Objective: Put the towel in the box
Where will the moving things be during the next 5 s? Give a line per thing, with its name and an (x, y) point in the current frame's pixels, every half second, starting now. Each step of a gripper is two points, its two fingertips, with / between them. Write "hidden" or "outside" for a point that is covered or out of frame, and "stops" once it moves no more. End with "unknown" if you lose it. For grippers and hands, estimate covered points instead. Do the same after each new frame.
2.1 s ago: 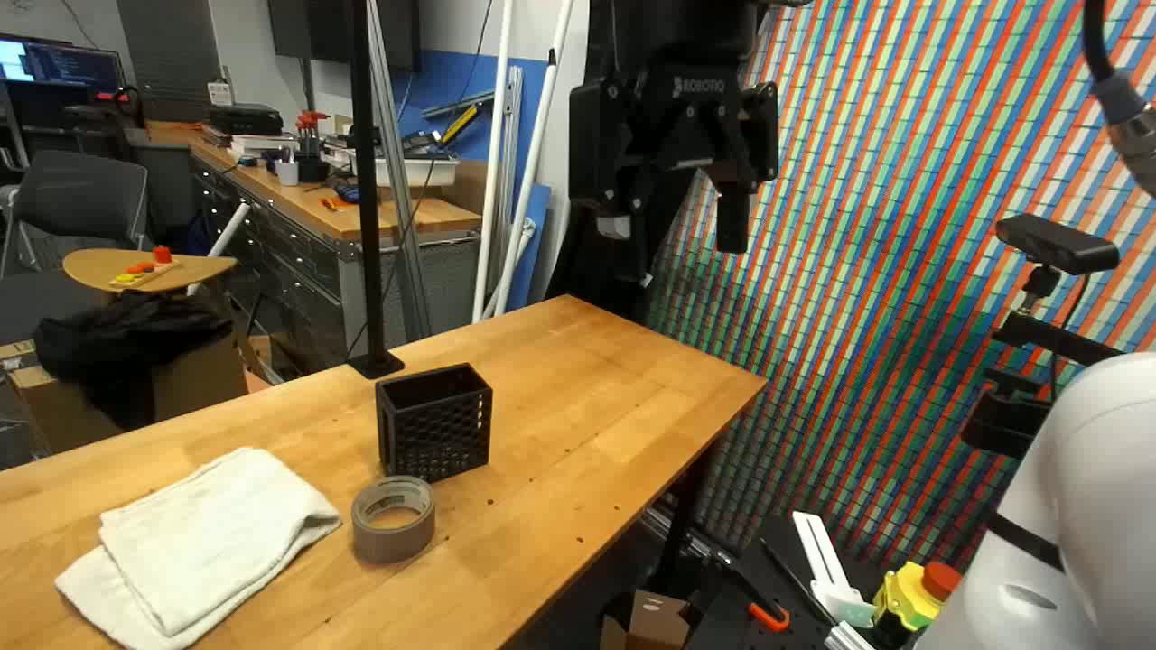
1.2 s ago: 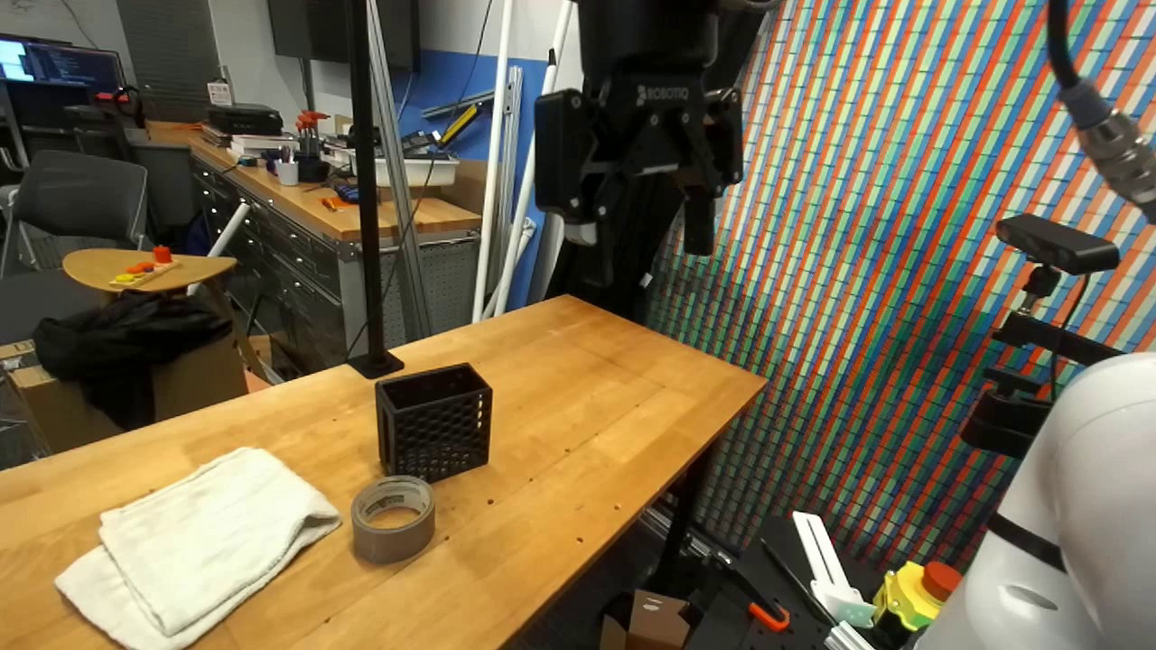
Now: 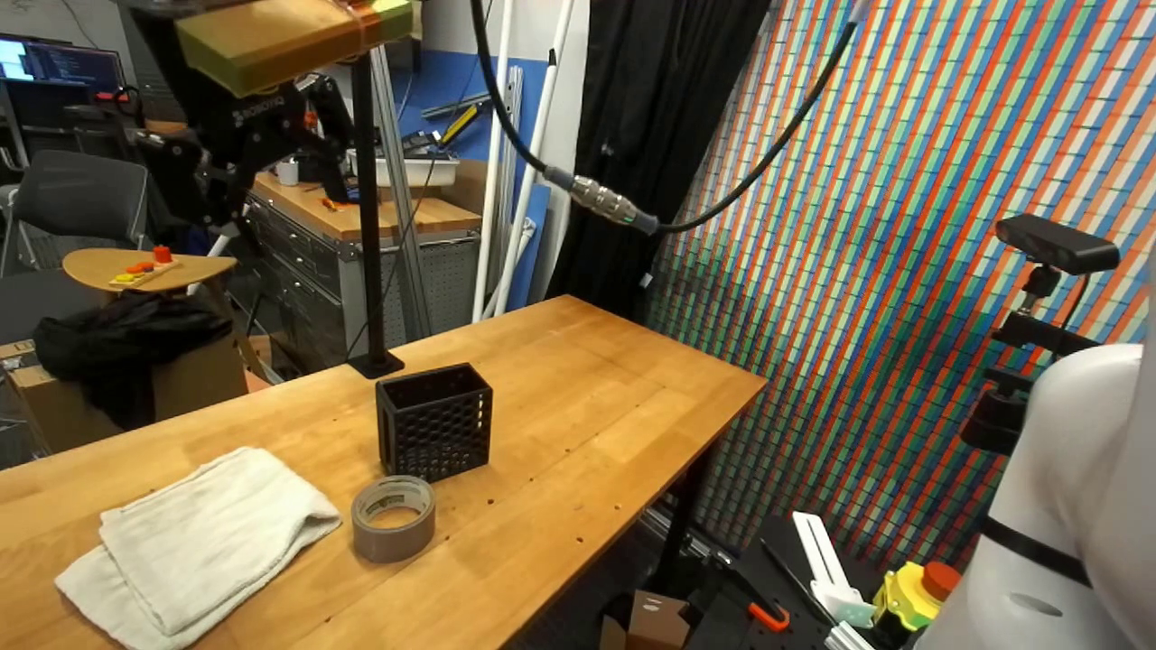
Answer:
white towel: (199, 545) (199, 545) (199, 545) (199, 545) (199, 545) (199, 545) (200, 546) (204, 546) (208, 547) (226, 513) (273, 403)
gripper: (335, 198)/(257, 247) (276, 239)/(202, 285) (285, 316)/(226, 368) (278, 371)/(226, 426) (273, 425)/(224, 480) (259, 446)/(211, 499) (255, 477)/(209, 533) (252, 492)/(210, 543) (240, 509)/(226, 527) (244, 492)/(240, 498) (254, 358)/(249, 363)

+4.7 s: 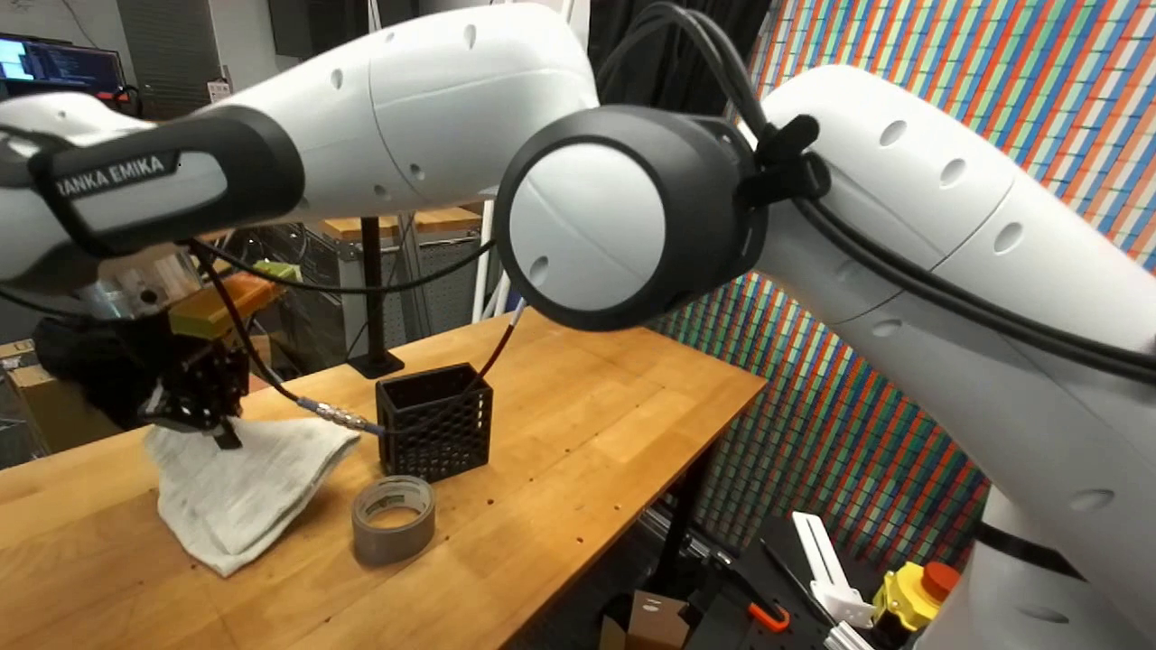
white towel: (240, 480) (301, 335) (362, 284) (390, 267) (397, 295) (415, 334) (430, 367) (435, 381) (433, 385) (422, 392) (412, 398)
gripper: (242, 439)/(237, 444) (296, 298)/(290, 302) (382, 231)/(377, 234) (390, 230)/(384, 232) (391, 261)/(385, 263) (419, 304)/(413, 307) (427, 349)/(421, 352) (443, 362)/(437, 365) (431, 378)/(425, 380) (409, 401)/(403, 403) (394, 409)/(387, 411)

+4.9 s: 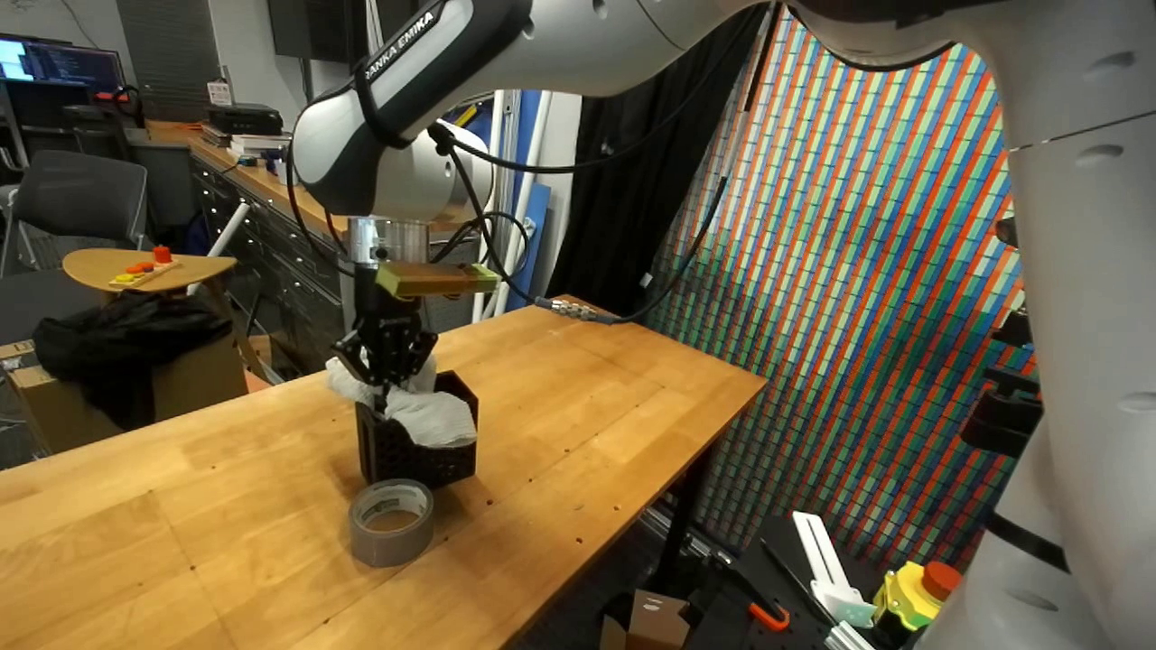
white towel: (410, 399) (427, 392) (433, 392) (431, 392) (435, 392) (452, 387) (448, 382) stops
gripper: (393, 409)/(386, 411) (419, 401)/(413, 403) (429, 398)/(424, 401) (427, 399)/(421, 401) (425, 400)/(408, 409) (443, 383)/(395, 406) (475, 333)/(424, 361) (481, 291)/(458, 307) (458, 301)/(458, 301) (426, 345)/(426, 346) (418, 366)/(417, 366)

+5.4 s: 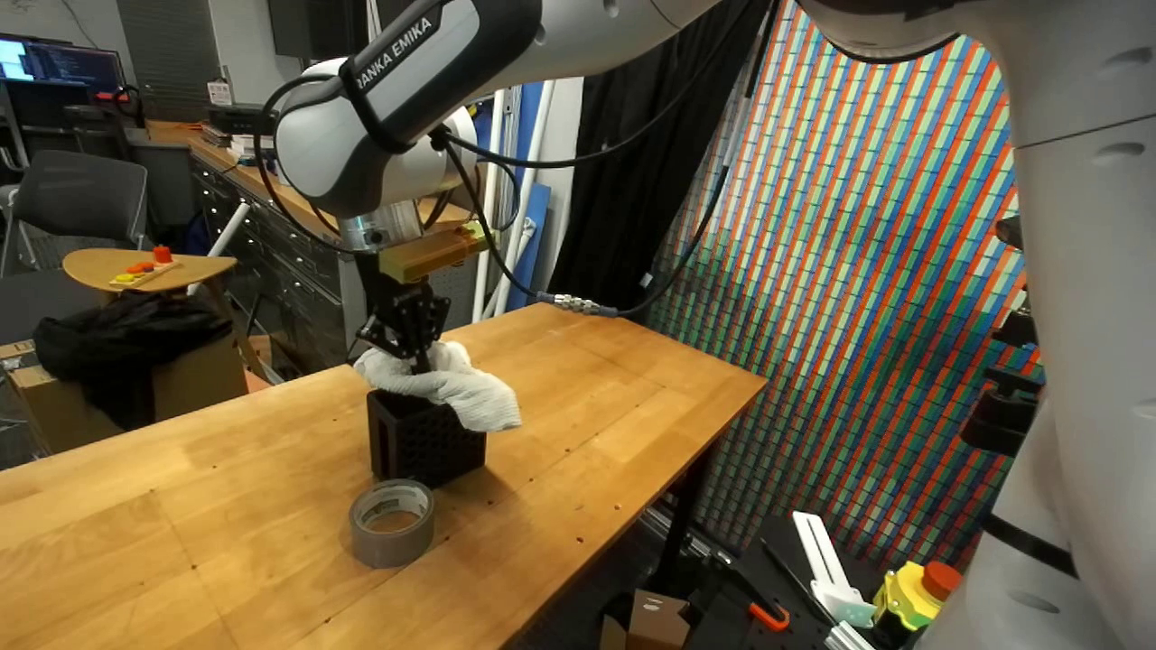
gripper: (425, 375)/(424, 376) (426, 386)/(426, 386) (414, 411)/(413, 412) (409, 425)/(409, 425) (427, 386)/(426, 387) (456, 329)/(456, 330) (463, 343)/(463, 343) (445, 357)/(444, 358) (423, 379)/(423, 379) (429, 394)/(428, 394) (425, 399)/(425, 400)

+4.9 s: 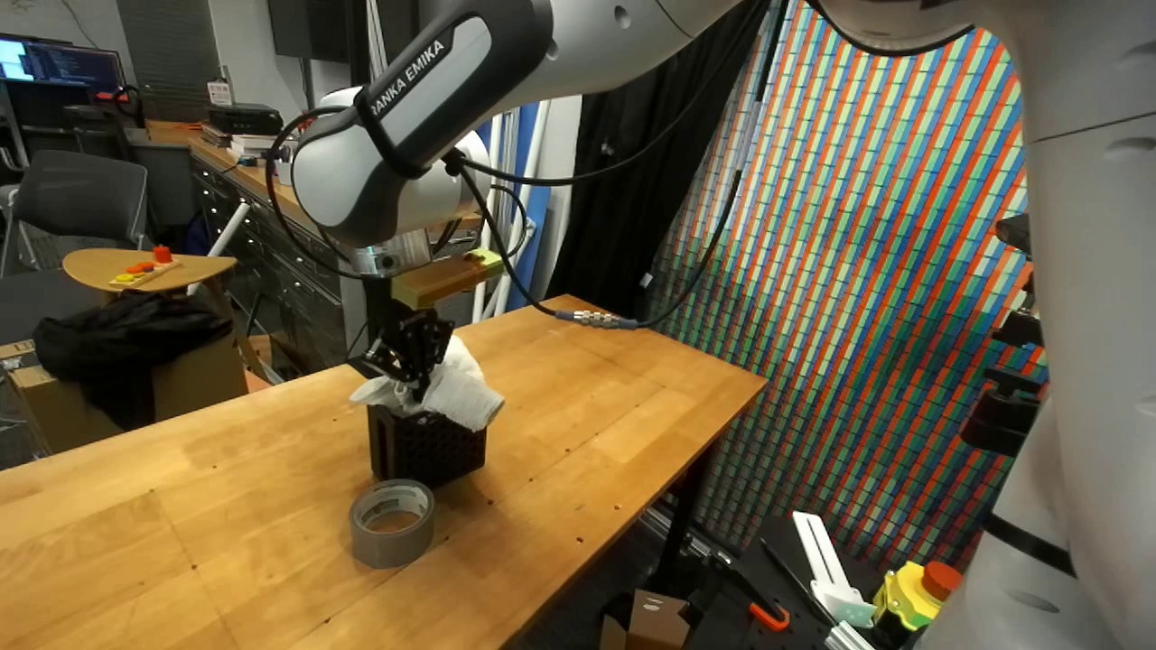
gripper: (426, 398)/(425, 399) (424, 408)/(423, 408) (418, 425)/(418, 426) (423, 414)/(422, 414) (449, 349)/(448, 349) (444, 347)/(444, 348) (448, 387)/(447, 388) (472, 387)/(471, 388) (466, 387)/(465, 387) (455, 368)/(454, 368) (447, 373)/(446, 374)

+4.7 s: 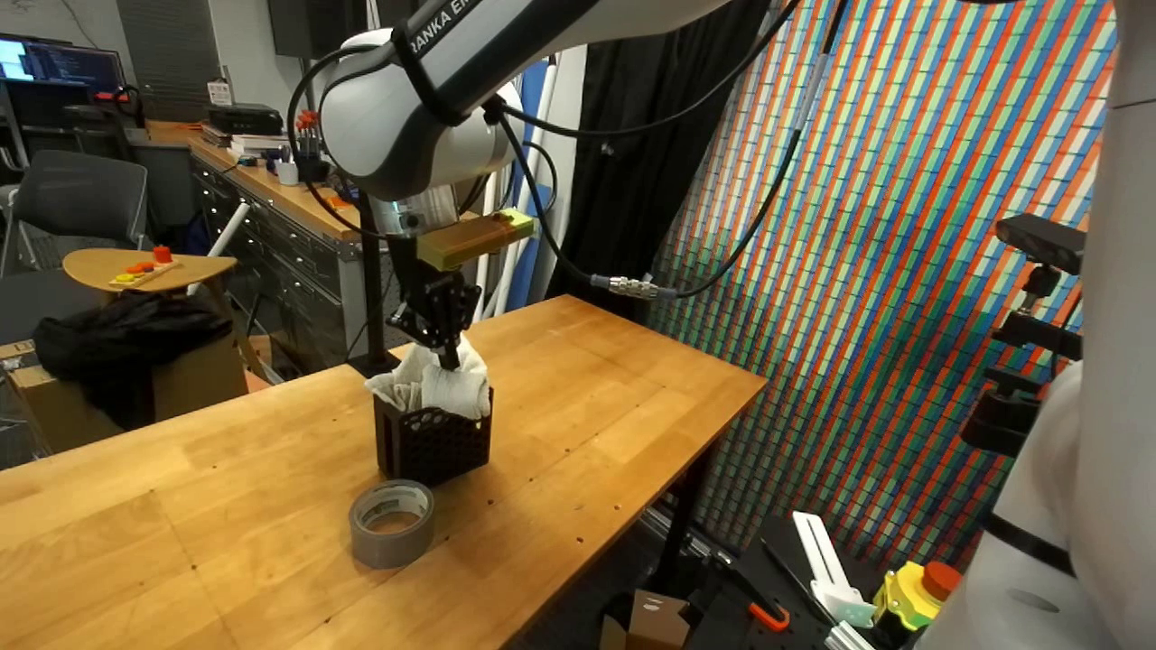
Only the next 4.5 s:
white towel: (433, 385) (433, 386) (433, 384) (433, 384) (432, 385) (427, 387) (417, 390) stops
black perforated box: (432, 428) (432, 428) (432, 428) (432, 428) (431, 428) (426, 428) (414, 430) stops
gripper: (452, 365)/(451, 366) (446, 375)/(446, 376) (442, 363)/(441, 364) (440, 365)/(439, 365) (434, 384)/(433, 384) (413, 409)/(412, 410) (384, 428)/(383, 428) (393, 415)/(392, 416) (454, 328)/(453, 329) (474, 287)/(471, 291)

